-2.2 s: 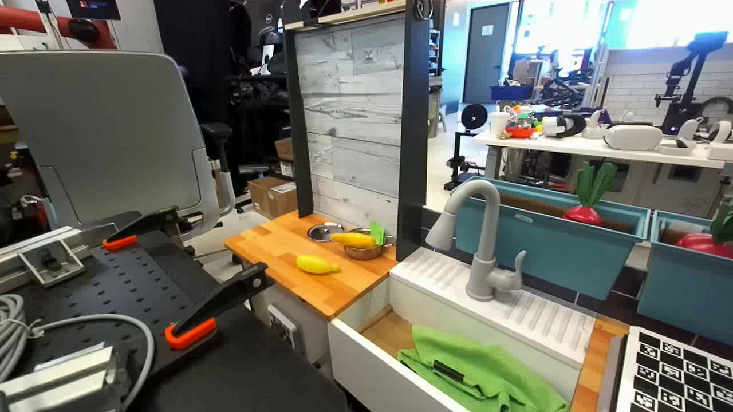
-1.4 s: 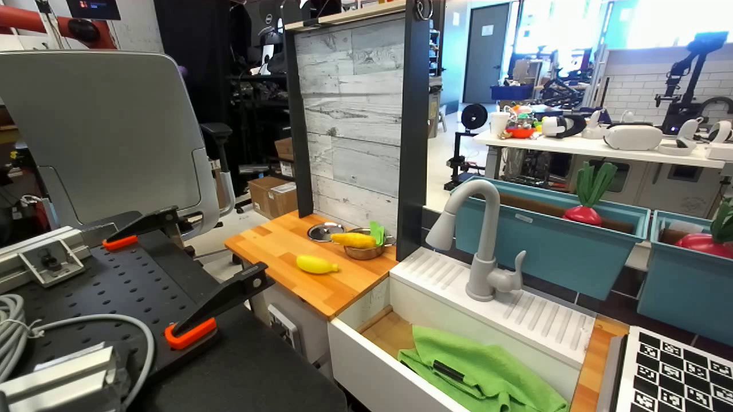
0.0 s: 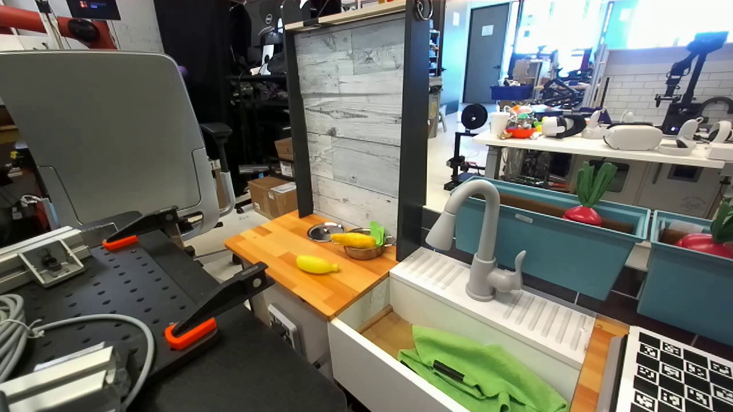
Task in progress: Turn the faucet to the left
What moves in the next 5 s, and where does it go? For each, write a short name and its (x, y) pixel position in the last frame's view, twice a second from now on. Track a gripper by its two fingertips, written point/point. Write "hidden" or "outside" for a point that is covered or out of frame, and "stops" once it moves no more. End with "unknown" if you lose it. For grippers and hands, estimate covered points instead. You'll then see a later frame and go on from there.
gripper: outside outside outside outside outside outside outside outside outside (355, 43)/(311, 58) (419, 140)/(375, 134)

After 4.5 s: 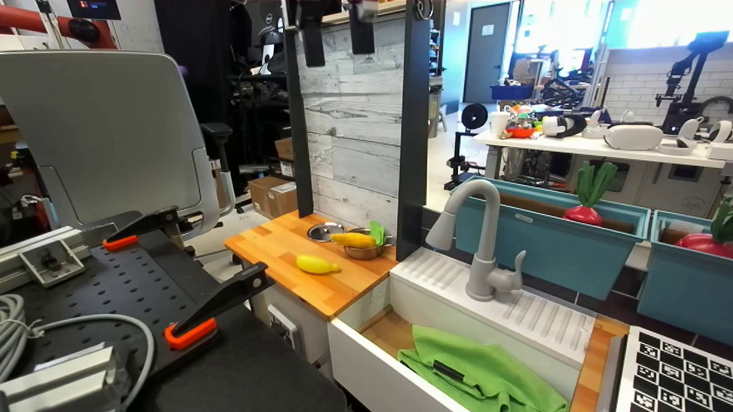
gripper: (361, 51)/(317, 65) (421, 145)/(378, 138) (444, 208)/(407, 190) (454, 244)/(426, 225) (451, 245)/(437, 235) (447, 243)/(433, 233) (443, 237)/(431, 227) (439, 233)/(428, 223) (427, 210)/(409, 193) (433, 210)/(410, 190) (425, 195)/(397, 176)

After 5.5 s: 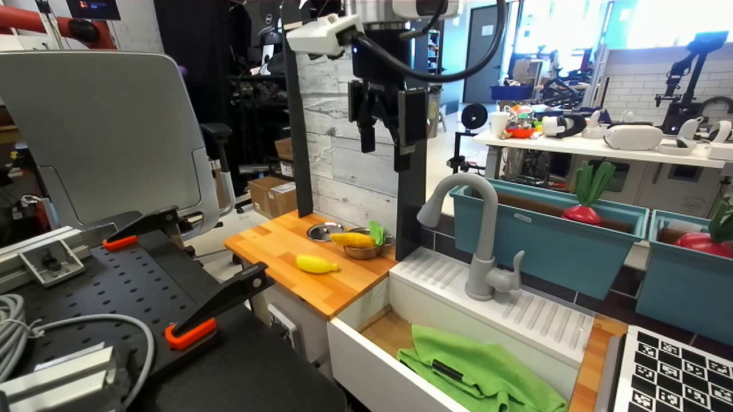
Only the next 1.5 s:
gripper: (401, 171)/(370, 154) (388, 164)/(357, 148) stops

